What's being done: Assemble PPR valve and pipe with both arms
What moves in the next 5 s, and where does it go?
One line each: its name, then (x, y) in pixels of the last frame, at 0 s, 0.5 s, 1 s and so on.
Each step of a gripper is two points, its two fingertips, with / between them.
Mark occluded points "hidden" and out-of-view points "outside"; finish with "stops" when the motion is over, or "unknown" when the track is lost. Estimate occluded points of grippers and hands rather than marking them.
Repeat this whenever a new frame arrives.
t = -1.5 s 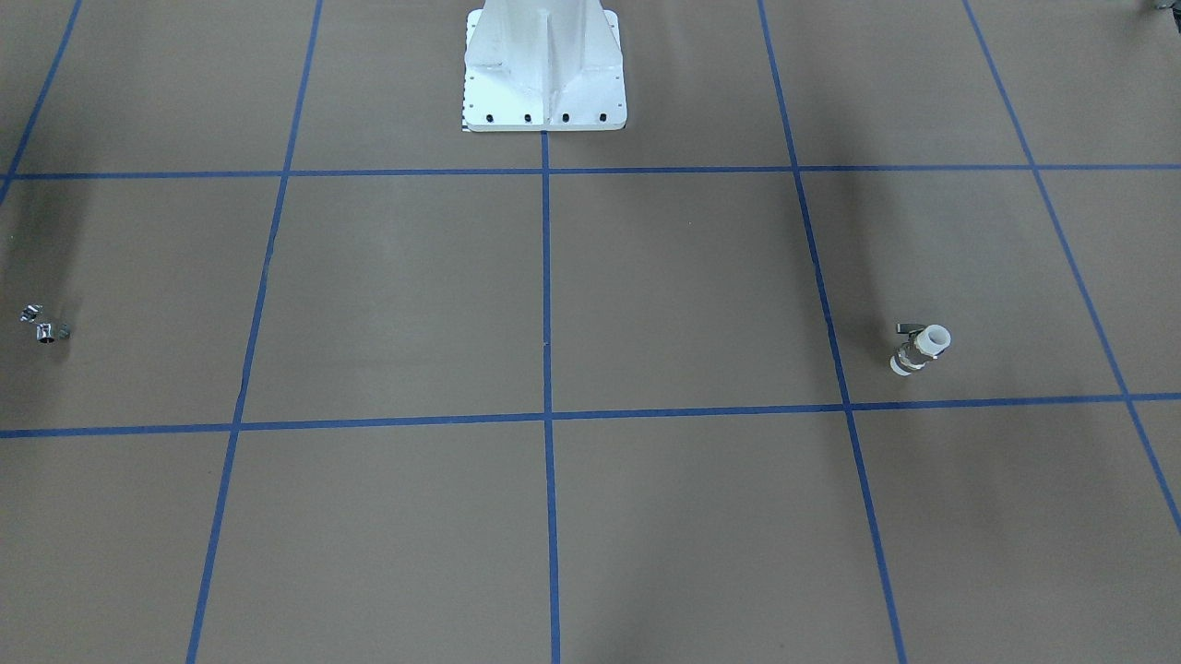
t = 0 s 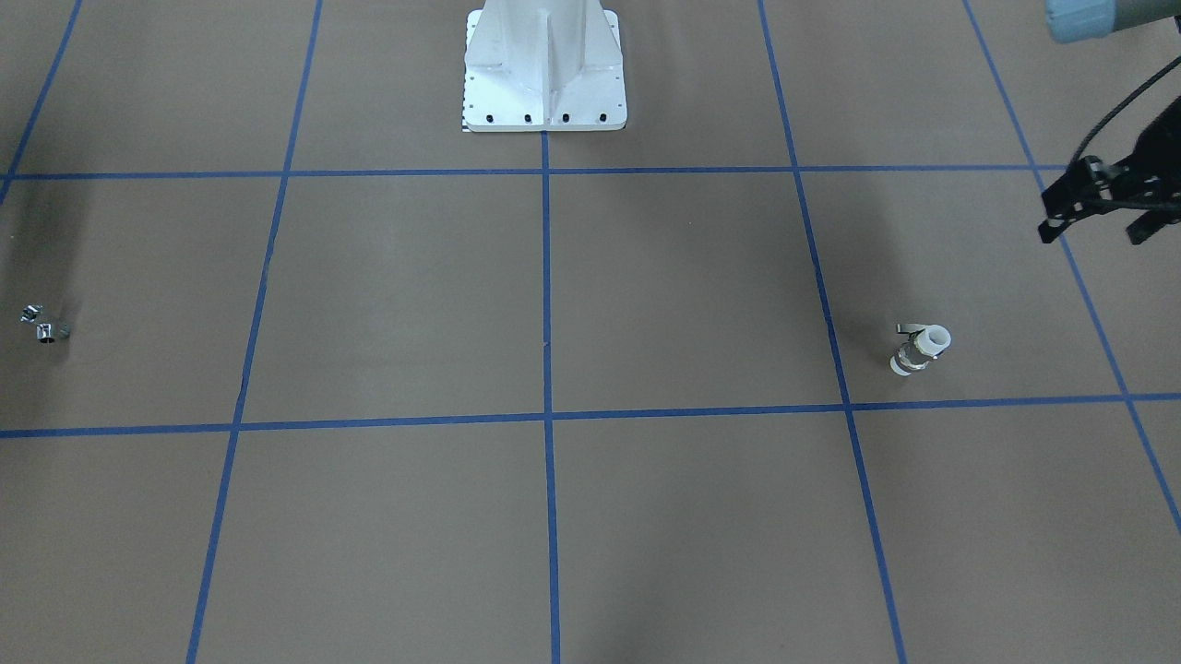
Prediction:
white PPR valve: (919, 349) (919, 349) (919, 349) (919, 349) (919, 349) (919, 349) (913, 348) (889, 348) (859, 345) (721, 307) hidden
robot's left gripper: (1130, 240)/(1046, 238) (995, 273)/(921, 273) (977, 312)/(906, 312) (975, 326)/(906, 327) (968, 333)/(899, 334) (962, 343)/(896, 343) (945, 346)/(906, 346) (935, 340)/(903, 339) (885, 337)/(851, 337) (746, 300)/(712, 302) (617, 281)/(583, 284)

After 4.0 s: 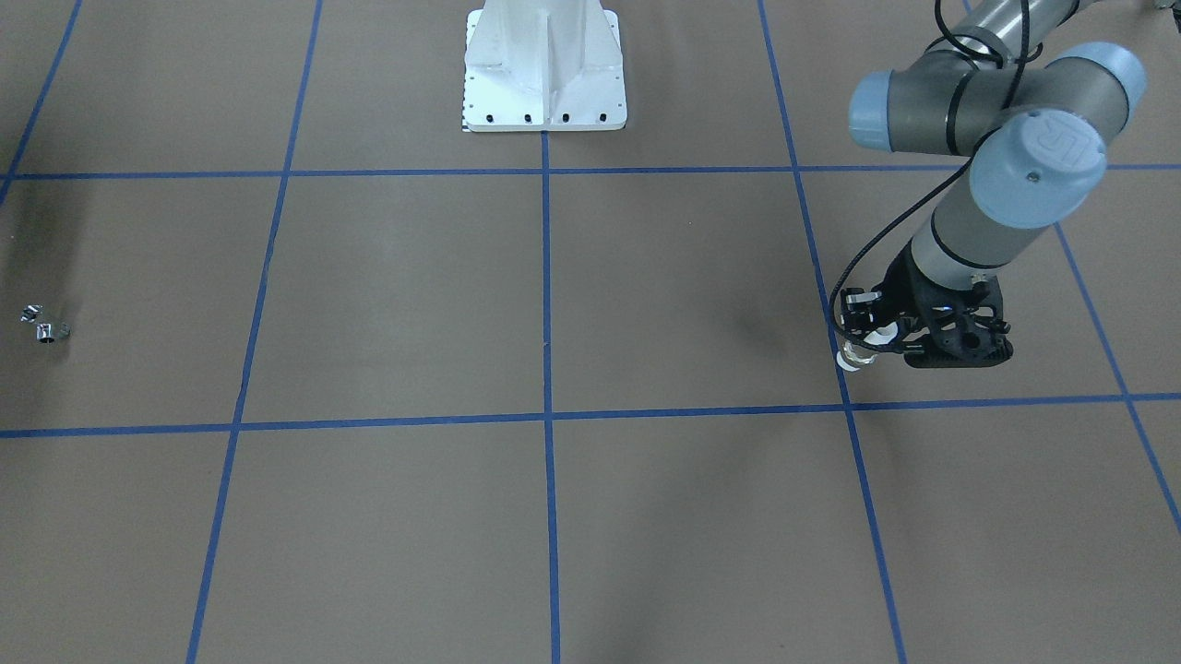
white PPR valve: (865, 347) (728, 309) hidden hidden hidden hidden hidden hidden hidden hidden hidden
robot's left gripper: (890, 338)/(855, 338) (753, 302)/(719, 304) (621, 280)/(588, 283) (576, 288)/(543, 291) (564, 303)/(531, 305) (562, 311)/(529, 313) (561, 311)/(529, 314) (561, 312)/(530, 314) (561, 314)/(529, 316) (578, 312)/(513, 315) (596, 307)/(526, 309)

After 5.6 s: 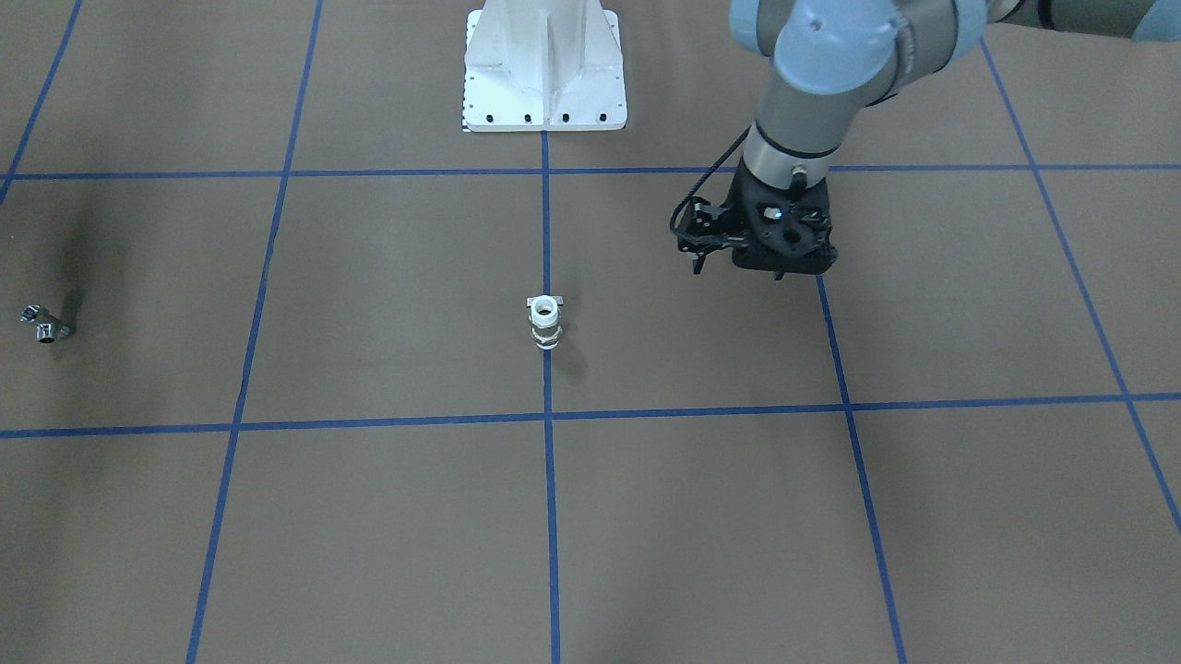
small chrome pipe fitting: (42, 325) (42, 325) (42, 325) (42, 325) (42, 325) (42, 325) (45, 326) (75, 337) (103, 347) hidden hidden
robot's left gripper: (771, 276)/(698, 269) (846, 260)/(772, 255) (893, 258)/(818, 252) (896, 258)/(821, 252) (896, 259)/(821, 253) (893, 260)/(819, 254) (892, 260)/(818, 254) (920, 262)/(845, 253) (1059, 270)/(978, 253) (1095, 270)/(1012, 254) (1097, 275)/(1016, 260)
robot's right gripper: outside (35, 315)/outside (70, 317)/outside (74, 318)/(13, 336) (66, 327)/(40, 335) (63, 326)/(41, 332) (66, 326)/(45, 333) (84, 347)/(62, 354) (185, 347)/(158, 350) (418, 304)/(392, 299) (541, 293)/(519, 285)

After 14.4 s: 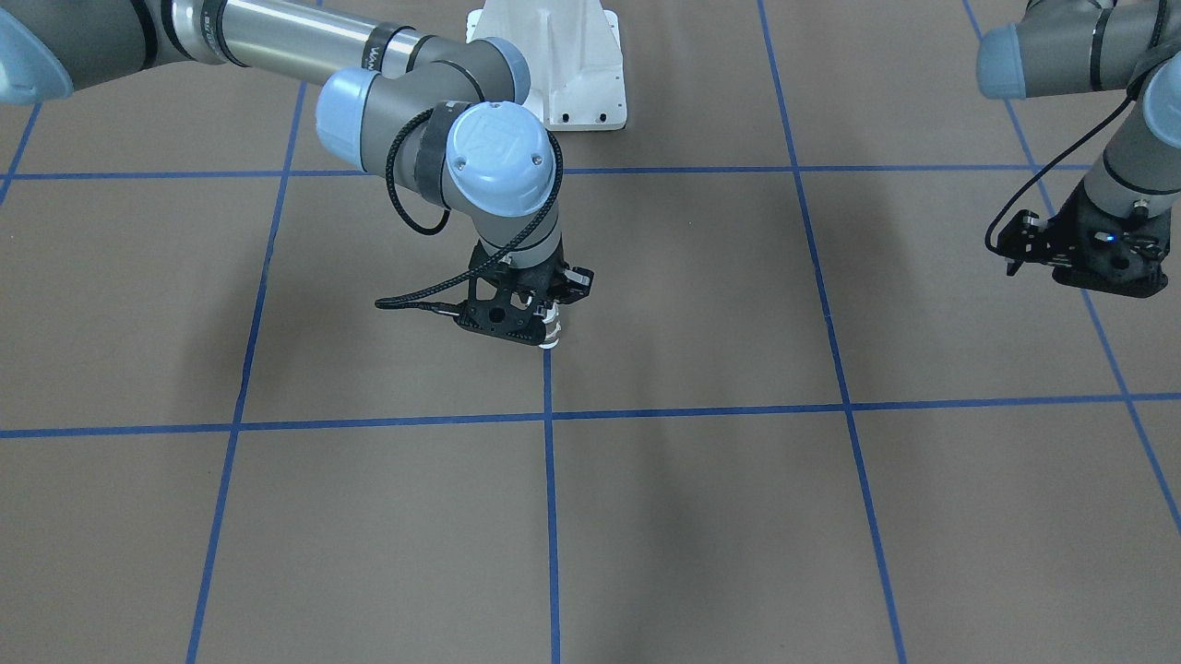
robot's left gripper: (1094, 286)/(1014, 271) (1094, 285)/(1014, 271) (1094, 285)/(1014, 271) (1093, 286)/(1013, 271) (1093, 286)/(1013, 272) (1093, 286)/(1013, 272) (1099, 289)/(1018, 274) (1144, 282)/(1063, 262) outside/(1161, 253) outside/(1170, 247) outside
robot's right gripper: (553, 308)/(533, 303) (559, 309)/(538, 305) (559, 310)/(538, 306) (558, 310)/(536, 306) (563, 311)/(528, 304) (578, 305)/(517, 295) (456, 288)/(373, 274) (92, 320)/outside outside outside outside

